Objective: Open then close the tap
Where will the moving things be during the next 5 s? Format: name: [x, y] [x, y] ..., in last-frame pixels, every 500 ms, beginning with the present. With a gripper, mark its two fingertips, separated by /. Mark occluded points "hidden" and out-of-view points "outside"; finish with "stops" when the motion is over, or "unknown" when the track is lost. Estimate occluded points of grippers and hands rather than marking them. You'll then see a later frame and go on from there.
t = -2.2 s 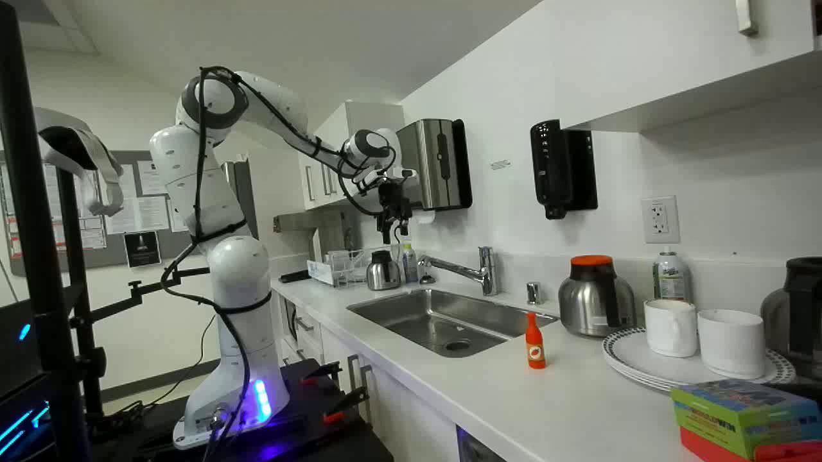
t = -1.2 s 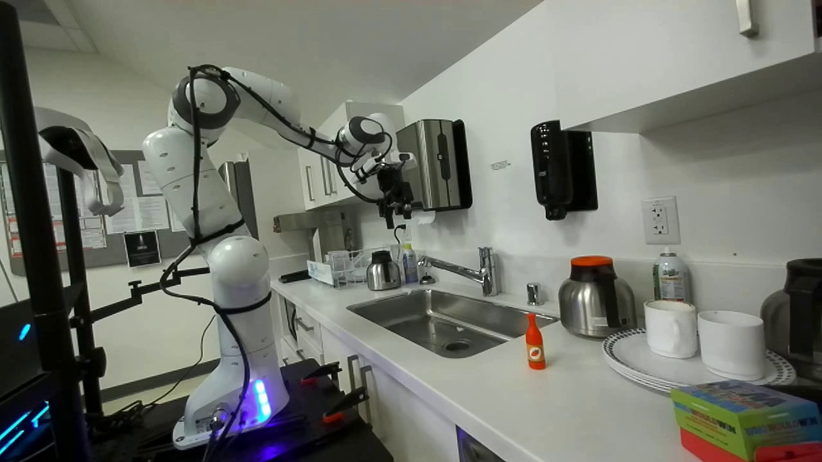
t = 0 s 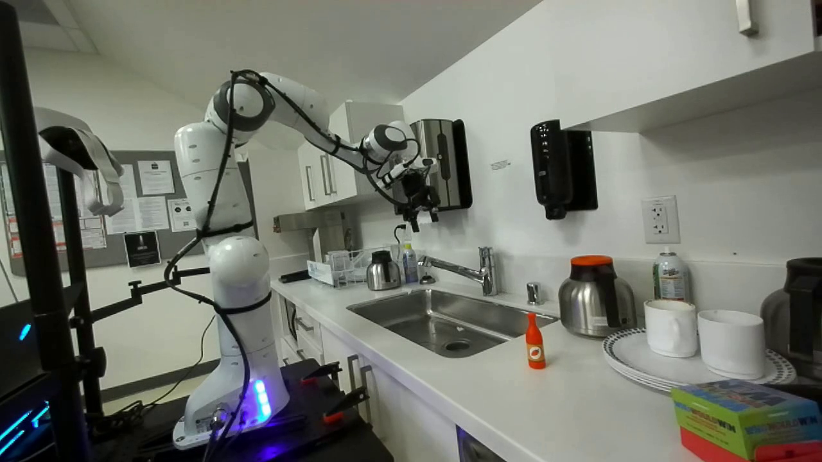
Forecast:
gripper: [435, 222]/[417, 232] [456, 213]/[436, 222] [472, 210]/[450, 220] [483, 215]/[461, 223] [488, 225]/[466, 231] [493, 232]/[472, 237] [499, 240]/[477, 244] [498, 249]/[475, 251] [492, 253]/[479, 255] [487, 258]/[485, 258] [488, 243]/[488, 243]

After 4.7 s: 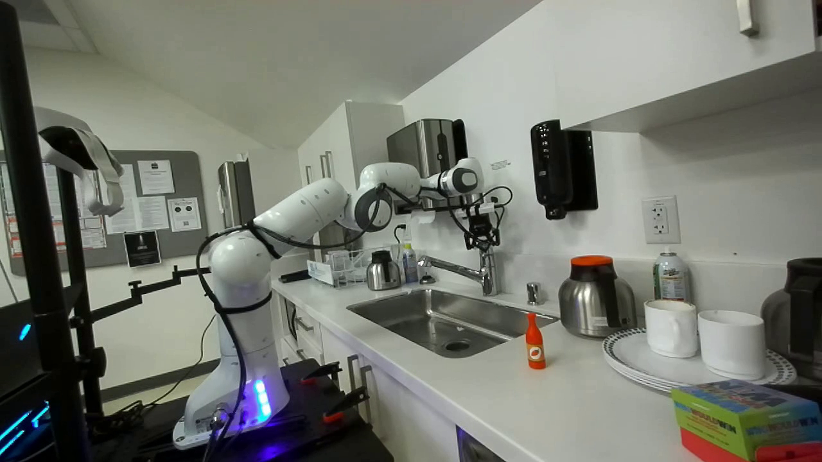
gripper: [486, 256]/[486, 256] [489, 233]/[489, 233] [487, 216]/[487, 216] [468, 201]/[468, 201] [460, 194]/[452, 195] [464, 192]/[443, 196] [466, 190]/[442, 195] [474, 194]/[451, 200] [491, 203]/[468, 211] [492, 222]/[469, 226] [485, 230]/[474, 231]

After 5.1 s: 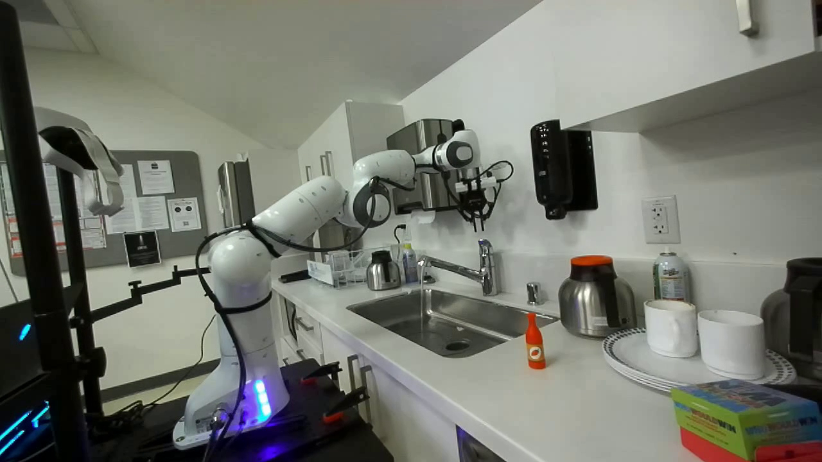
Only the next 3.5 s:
gripper: [483, 230]/[476, 231] [479, 234]/[478, 234] [477, 241]/[477, 241] [477, 242]/[477, 242] [481, 247]/[481, 247] [484, 240]/[484, 240] [457, 212]/[457, 212] [440, 192]/[440, 192]

